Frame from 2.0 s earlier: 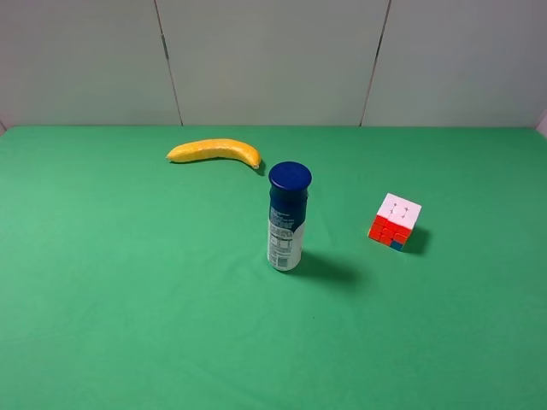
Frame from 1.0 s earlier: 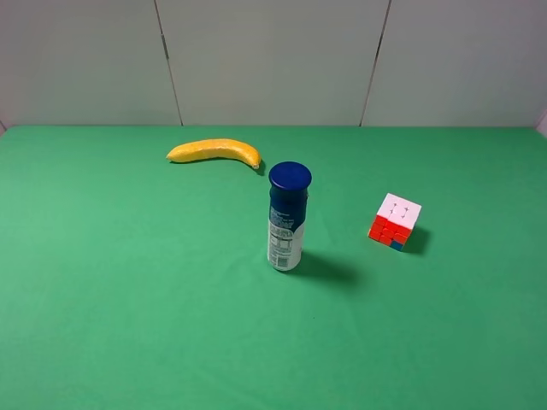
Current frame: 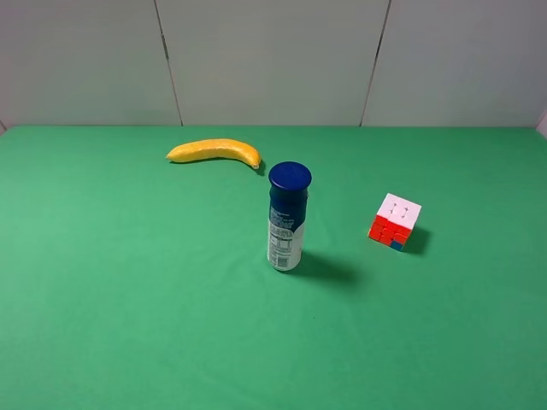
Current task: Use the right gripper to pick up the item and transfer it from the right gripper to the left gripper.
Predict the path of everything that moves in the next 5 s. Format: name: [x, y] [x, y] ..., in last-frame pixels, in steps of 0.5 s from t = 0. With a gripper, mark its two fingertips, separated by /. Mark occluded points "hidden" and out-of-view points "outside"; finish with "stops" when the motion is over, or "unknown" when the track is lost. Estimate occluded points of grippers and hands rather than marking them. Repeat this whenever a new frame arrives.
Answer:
right gripper: outside outside [473, 179]/[545, 179] [437, 178]/[509, 179] [407, 179]/[477, 180] [396, 186]/[464, 188] [385, 193]/[452, 196] [372, 204]/[437, 212] [364, 213]/[427, 228] [366, 217]/[420, 233] [373, 218]/[412, 231]

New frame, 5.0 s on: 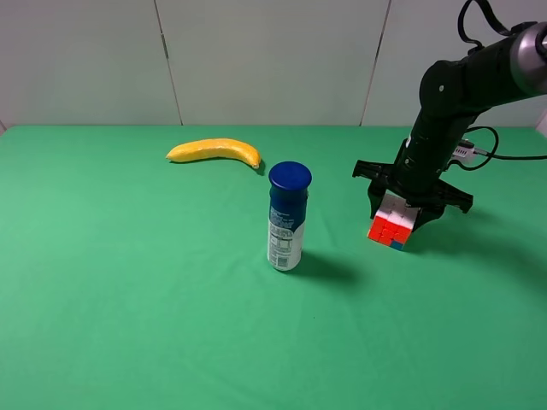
Rubik's cube: [393, 221] [397, 215] [408, 186] [396, 151] [360, 121] [325, 103] [292, 103] [250, 100] [225, 90] [216, 90] [209, 87]
right gripper: [373, 218]/[412, 231] [375, 212]/[416, 223] [383, 188]/[428, 186] [371, 153]/[419, 148] [336, 118]/[381, 120] [303, 93]/[347, 103] [271, 97]/[311, 100] [229, 97]/[267, 96] [203, 89]/[241, 86] [193, 90]/[233, 88] [184, 86]/[226, 84]

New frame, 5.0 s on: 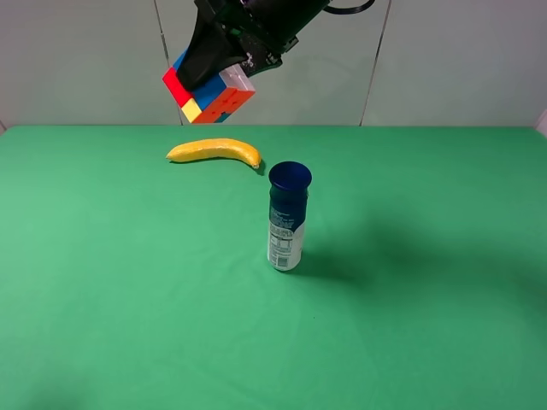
Rubik's cube: [209, 86] [209, 88] [209, 89] [210, 90] [210, 92] [206, 92] [207, 93] [206, 93] [206, 94] [208, 94] [215, 103]
left gripper: outside outside [132, 188]/[73, 90] [179, 177]/[126, 78] [209, 151]/[157, 53] [238, 153]/[185, 59] [246, 136]/[198, 58] [238, 125]/[202, 67] [236, 123]/[203, 68] [239, 124]/[204, 69] [247, 135]/[212, 79]
right gripper: [184, 85]/[226, 84] [184, 87]/[226, 85] [185, 89]/[226, 87] [185, 90]/[227, 88] [185, 91]/[227, 90] [181, 92]/[223, 90] [182, 92]/[224, 91] [181, 92]/[223, 91] [172, 87]/[232, 93] [165, 80]/[243, 95] [200, 70]/[274, 78]

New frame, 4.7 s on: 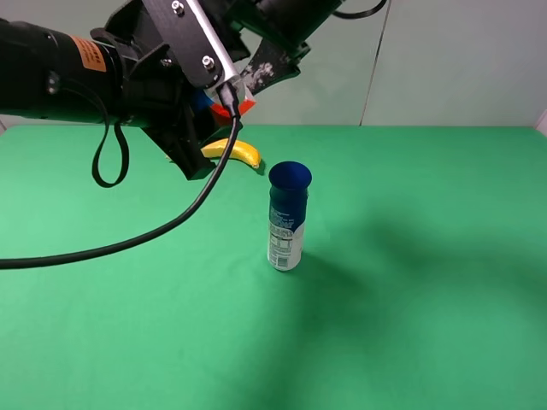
Rubik's cube: [209, 95] [219, 110] [229, 125] [228, 131] [224, 136] [234, 146] [239, 153] [239, 155] [239, 155] [225, 152] [201, 147]
left gripper: [241, 125]/[206, 70] [251, 143]/[216, 86] [262, 161]/[227, 101] [258, 168]/[224, 107] [254, 183]/[221, 112] [265, 197]/[230, 120] [270, 207]/[235, 126] [270, 209]/[235, 128] [270, 209]/[235, 128] [255, 206]/[221, 129] [231, 201]/[198, 129]
right gripper: [165, 78]/[245, 94] [228, 64]/[296, 65] [292, 50]/[348, 37] [354, 45]/[409, 16] [427, 118]/[501, 100] [482, 216]/[535, 208] outside outside outside outside outside

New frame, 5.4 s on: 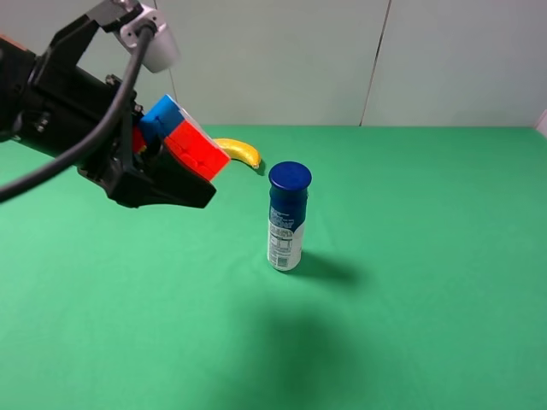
Rubik's cube: [181, 143] [138, 140] [96, 137] [130, 156] [143, 186] [142, 193] [142, 199] [148, 220] stops
left gripper: [211, 197]/[179, 130] [167, 187]/[141, 130] [122, 177]/[102, 130] [150, 188]/[135, 150] [159, 215]/[147, 181] [158, 222]/[146, 189] [159, 221]/[143, 187] [168, 221]/[137, 182] [166, 215]/[134, 176] [144, 186]/[106, 144] [88, 145]/[34, 96]

